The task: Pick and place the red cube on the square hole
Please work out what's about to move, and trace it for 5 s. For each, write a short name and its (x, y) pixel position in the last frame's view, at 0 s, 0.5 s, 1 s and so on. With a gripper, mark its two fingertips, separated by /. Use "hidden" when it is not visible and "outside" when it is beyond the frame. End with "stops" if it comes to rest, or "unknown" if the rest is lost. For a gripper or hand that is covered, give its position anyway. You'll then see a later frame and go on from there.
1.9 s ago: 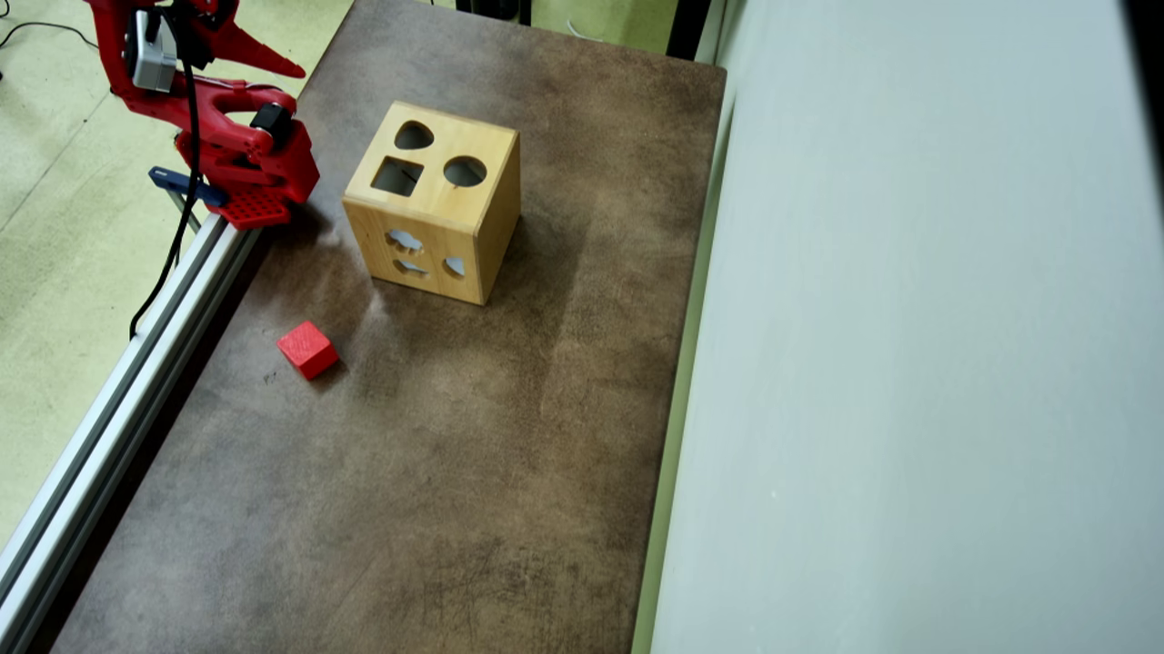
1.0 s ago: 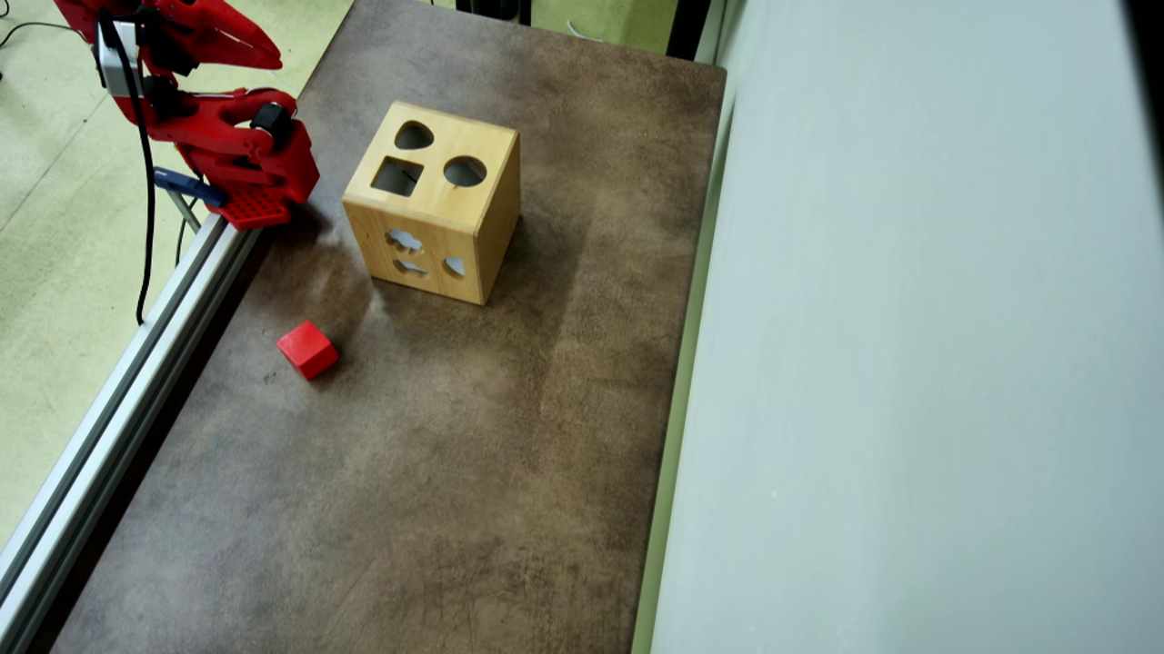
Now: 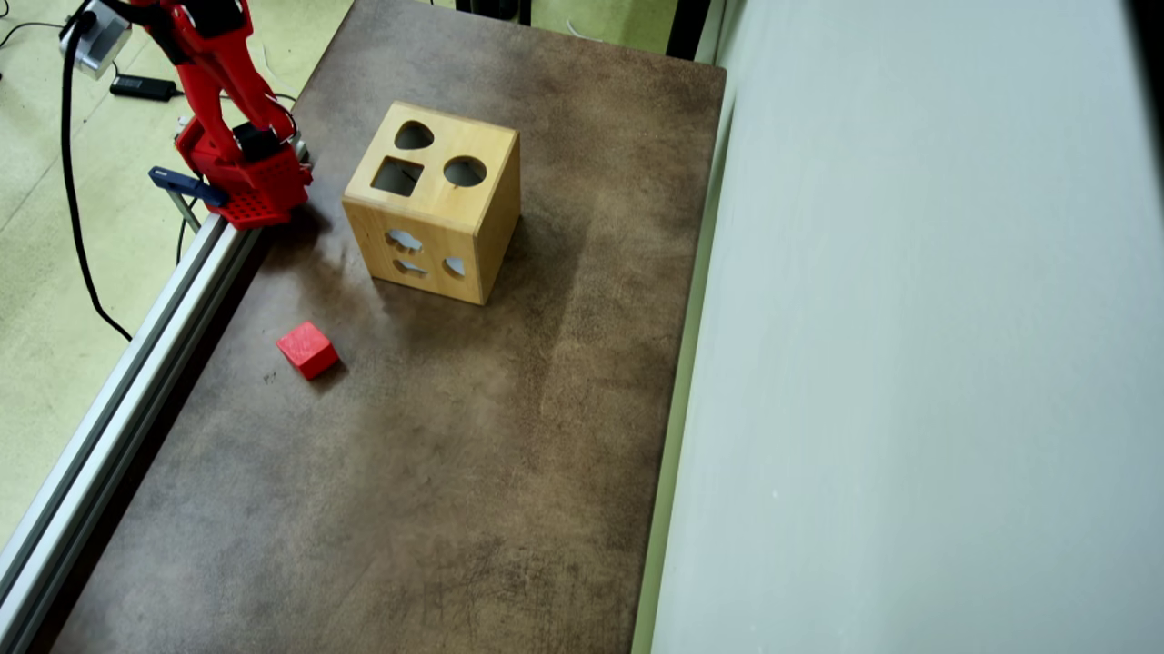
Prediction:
gripper: (269, 144)/(269, 144) (199, 224)/(200, 225) (217, 267)/(219, 268) (219, 269)/(220, 270) (219, 269)/(225, 275) (217, 266)/(270, 319) (232, 276)/(290, 331) (247, 288)/(308, 343) (249, 322)/(307, 376) (270, 291)/(332, 340) (282, 304)/(346, 350)

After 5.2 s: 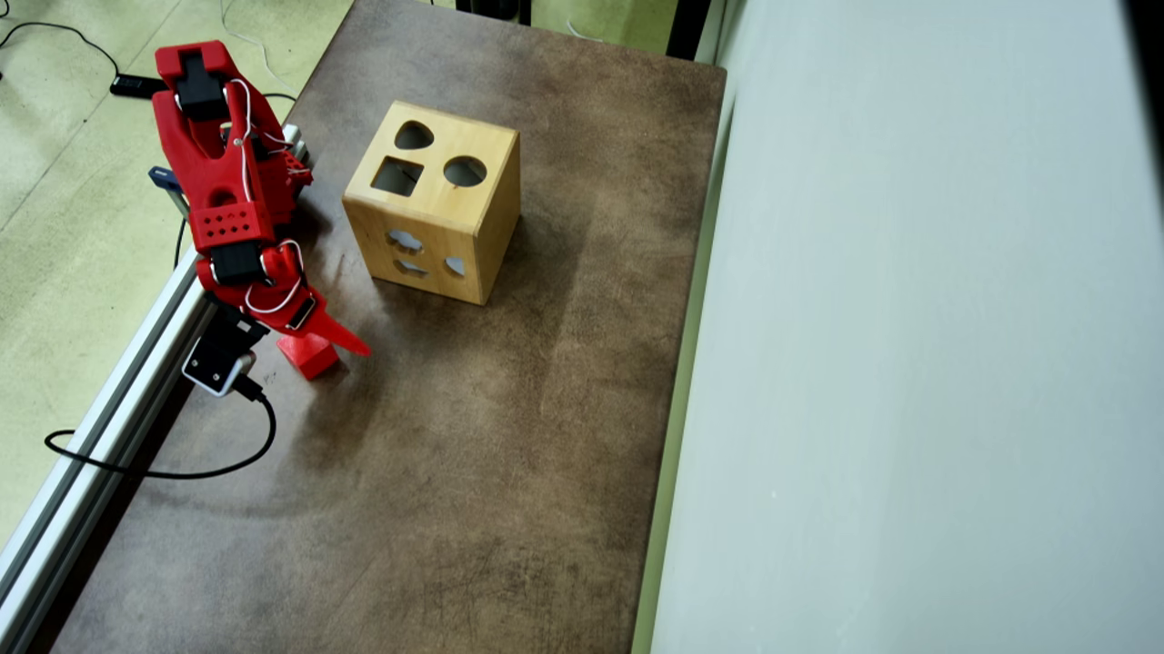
red cube: (307, 351) (307, 351) (307, 351) (307, 351) (307, 351) (307, 351) (305, 348) (285, 334) (256, 314) (207, 231) (282, 113)
gripper: (283, 305)/(346, 351) (283, 305)/(346, 351) (284, 294)/(347, 339) (292, 324)/(352, 368) (287, 323)/(340, 375) (289, 323)/(339, 376) (290, 324)/(308, 342) (286, 330)/(303, 348) (253, 311)/(267, 323) (211, 246)/(221, 244) (297, 139)/(297, 120)

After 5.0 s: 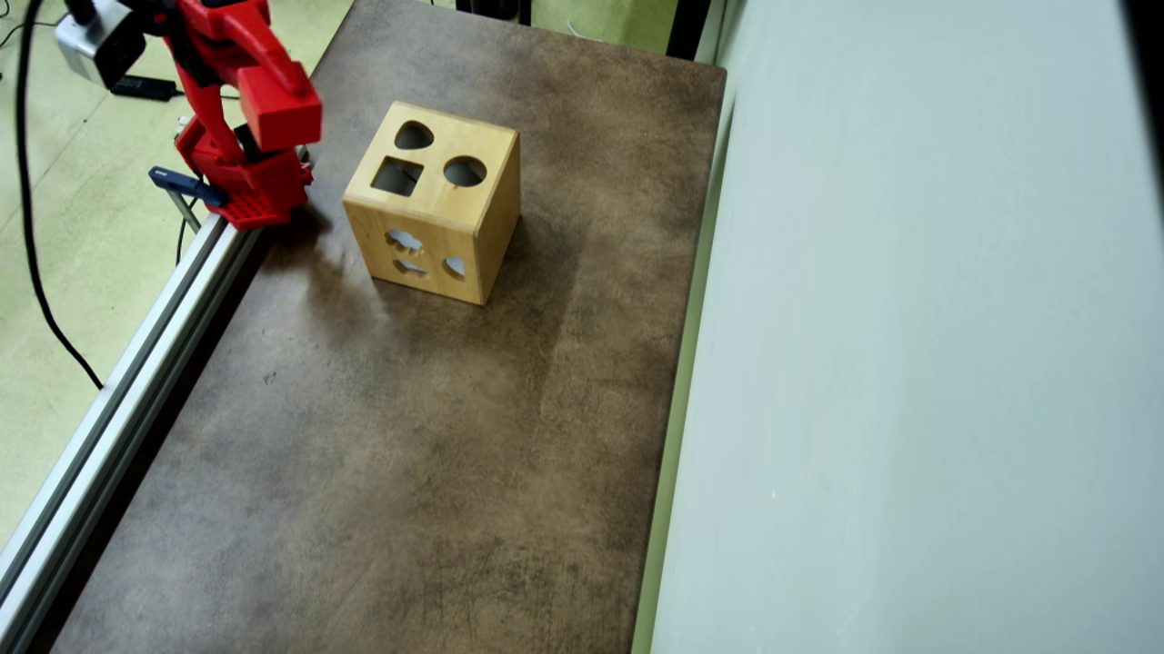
red cube: (282, 113) (369, 106) (409, 120) (399, 146) (394, 158) (393, 161) (395, 165) (396, 169) hidden hidden hidden
gripper: (297, 139)/(297, 120) (366, 109)/(384, 100) (398, 123)/(422, 118) (387, 144)/(412, 146) (379, 151)/(404, 156) (376, 156)/(402, 162) (374, 160)/(400, 168) (375, 164)/(401, 173) (375, 164)/(400, 173) (375, 164)/(400, 173) (371, 158)/(439, 179)

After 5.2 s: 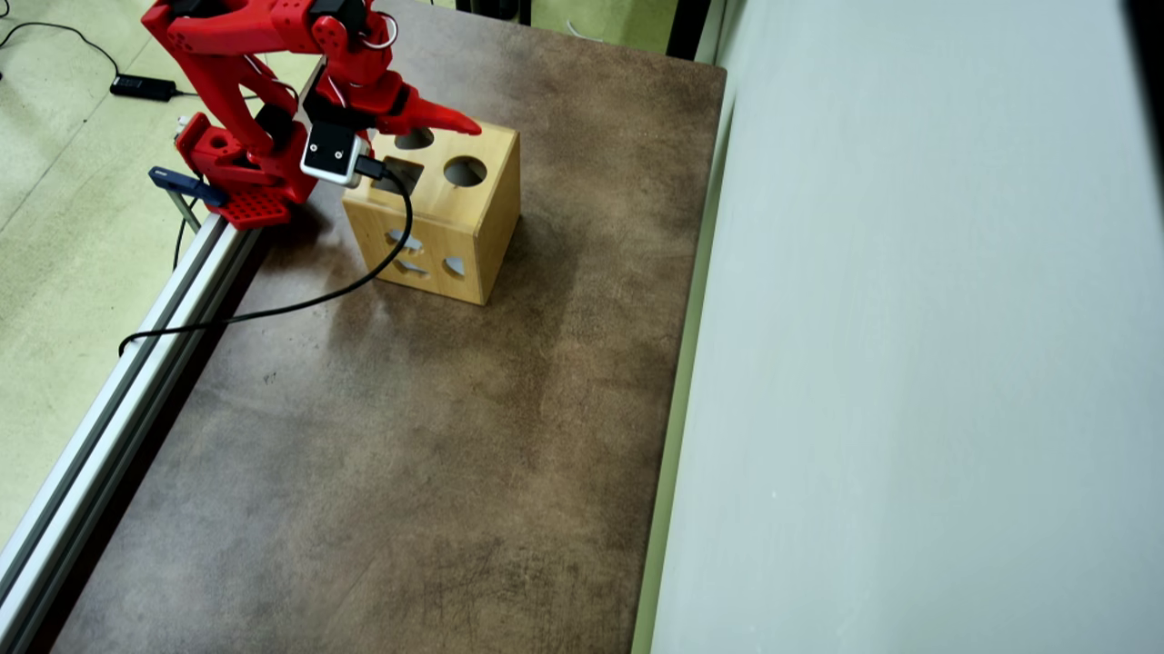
gripper: (367, 148)/(465, 176) (364, 143)/(467, 169) (361, 137)/(465, 159) (354, 132)/(456, 149) (343, 118)/(439, 116) stops

